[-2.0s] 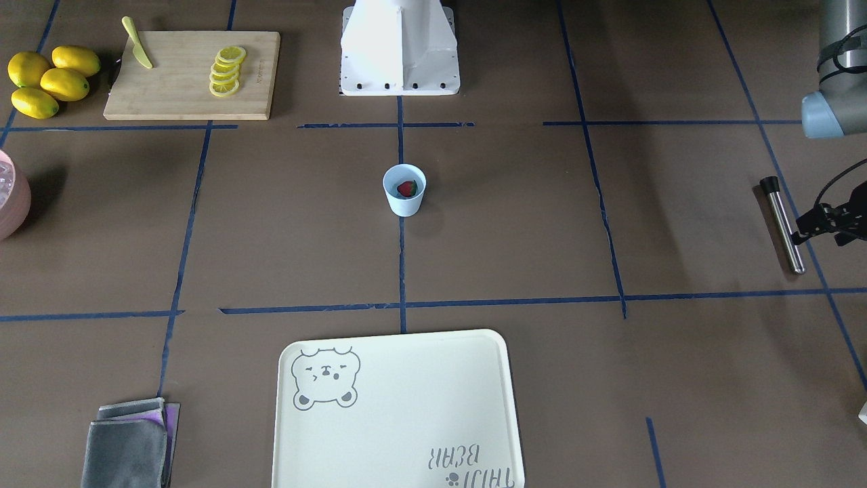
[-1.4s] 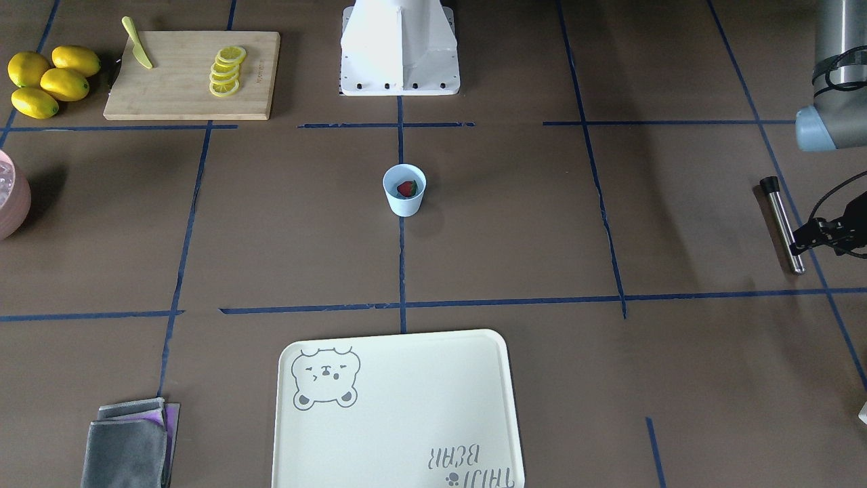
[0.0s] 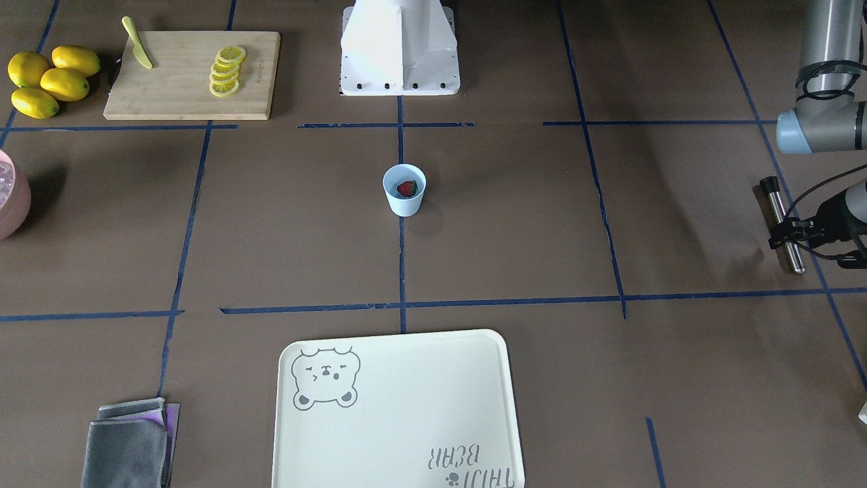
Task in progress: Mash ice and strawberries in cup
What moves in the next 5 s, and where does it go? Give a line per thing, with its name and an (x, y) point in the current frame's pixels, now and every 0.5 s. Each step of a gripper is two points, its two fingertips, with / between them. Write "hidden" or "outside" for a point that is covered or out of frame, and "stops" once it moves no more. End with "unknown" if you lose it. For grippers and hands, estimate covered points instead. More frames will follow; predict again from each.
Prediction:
steel muddler with black tip: (783, 224) (783, 224) (783, 224) (755, 217) (696, 203) (637, 189) (549, 165) (459, 141) (381, 120) (381, 129) (382, 139)
robot's left gripper: (808, 245)/(771, 245) (807, 245)/(771, 244) (802, 244)/(768, 244) (791, 245)/(771, 245) (763, 247)/(749, 245) (651, 218)/(637, 212) (496, 160)/(483, 149) (396, 138)/(383, 125) (369, 122)/(355, 109) (370, 128)/(357, 117) (373, 146)/(361, 135)

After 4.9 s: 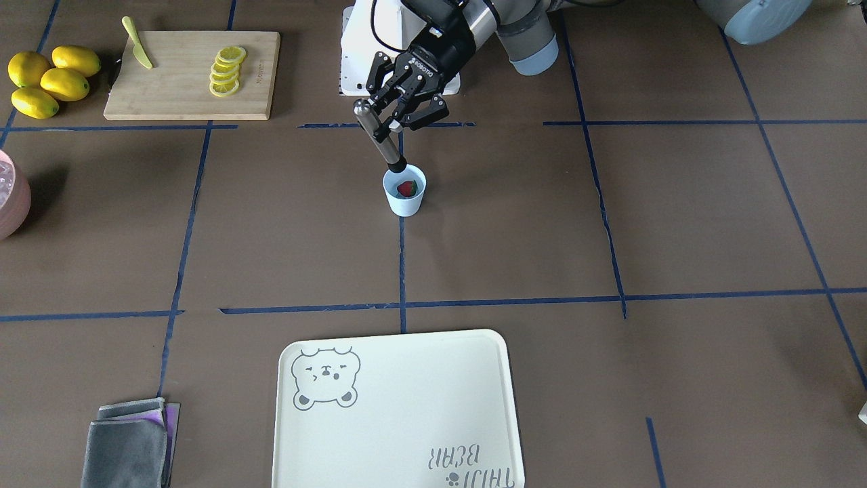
steel muddler with black tip: (381, 136) (386, 153) (389, 163) (389, 161) (393, 160) (410, 167) (426, 174) (515, 190) (619, 207) (723, 225) (758, 226)
robot's left gripper: (373, 144)/(361, 133) (376, 155)/(365, 145) (383, 166)/(372, 156) (386, 165)/(375, 156) (370, 148)/(359, 138) (366, 136)/(354, 125) (402, 167)/(389, 158) (502, 224)/(488, 218) (657, 256)/(640, 250) (742, 257)/(724, 254) (780, 247)/(764, 246)

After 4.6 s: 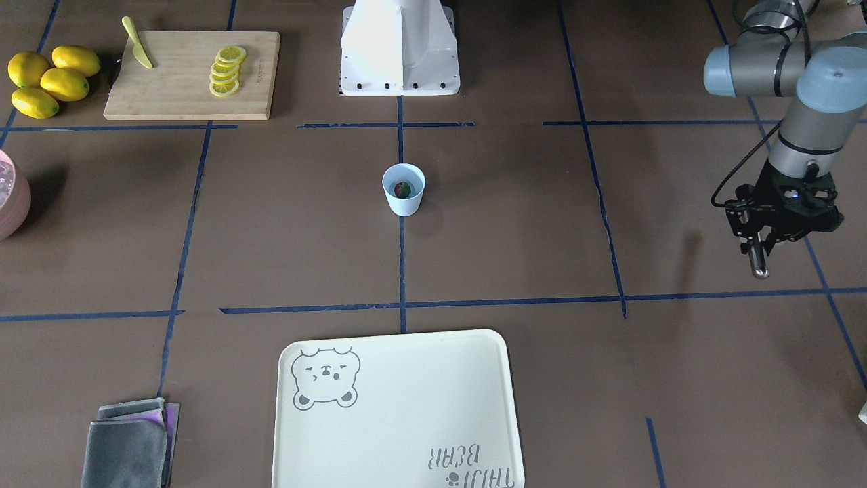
steel muddler with black tip: (752, 230) (761, 225) (769, 219) (778, 213) stops
robot's left gripper: (758, 254)/(740, 252) (783, 245)/(768, 245) (784, 238)/(770, 238) (788, 235)/(774, 236) (792, 232)/(778, 232) (793, 230)/(779, 231) (793, 230)/(778, 231) (799, 230)/(772, 231) (818, 228)/(775, 227) outside/(828, 193) outside

